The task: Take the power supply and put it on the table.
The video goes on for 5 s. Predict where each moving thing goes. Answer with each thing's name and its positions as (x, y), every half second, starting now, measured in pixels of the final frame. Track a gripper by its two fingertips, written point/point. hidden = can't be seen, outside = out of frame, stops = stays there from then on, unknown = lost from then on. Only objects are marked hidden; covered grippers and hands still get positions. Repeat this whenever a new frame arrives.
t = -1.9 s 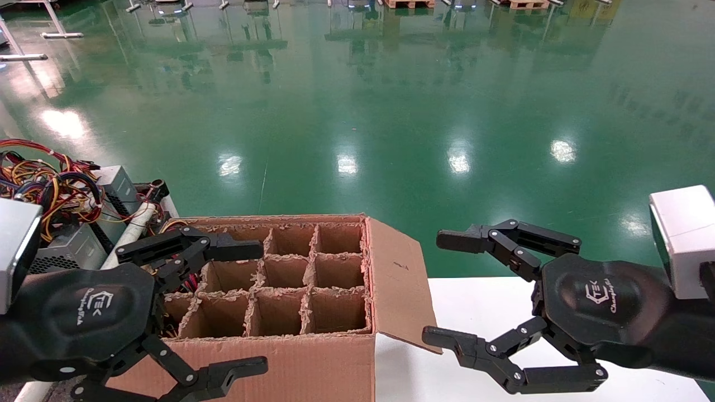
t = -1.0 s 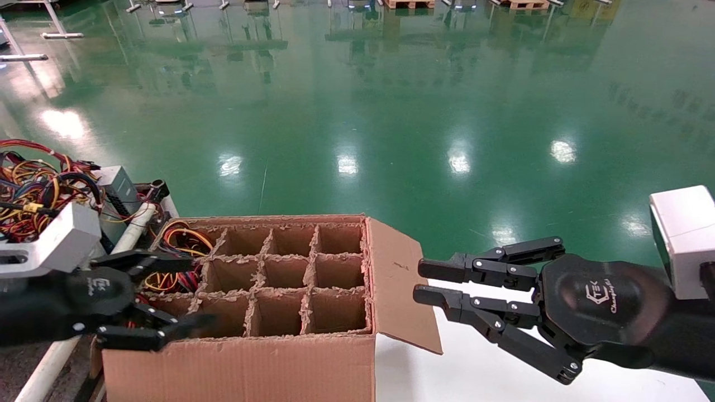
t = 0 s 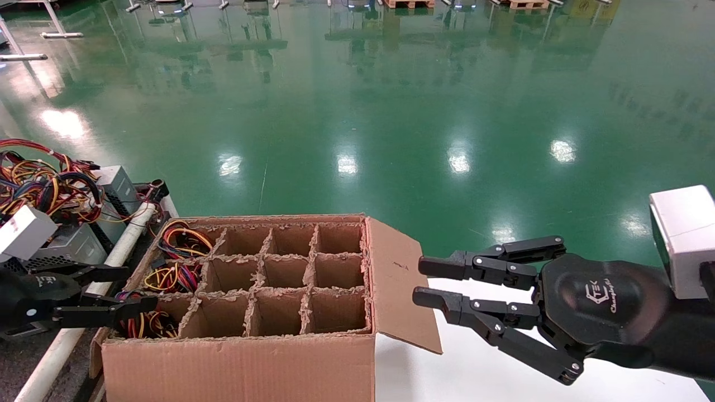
grey power supply with coloured cables: (156, 335) (156, 335) (154, 335) (121, 277) (89, 218) (56, 160) hidden hidden hidden hidden hidden
left gripper: (130, 272)/(156, 303) (139, 293)/(158, 315) (142, 304)/(154, 314) outside outside outside outside outside outside outside outside
right gripper: (420, 266)/(413, 296) (430, 247)/(418, 322) (440, 237)/(427, 338) stops

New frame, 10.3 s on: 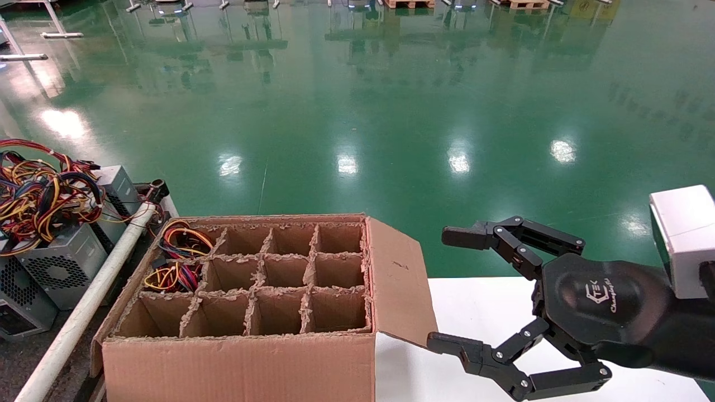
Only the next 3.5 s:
left gripper: outside outside outside outside outside (229, 185)/(248, 276) (247, 221)/(258, 326) (265, 257)/(267, 376)

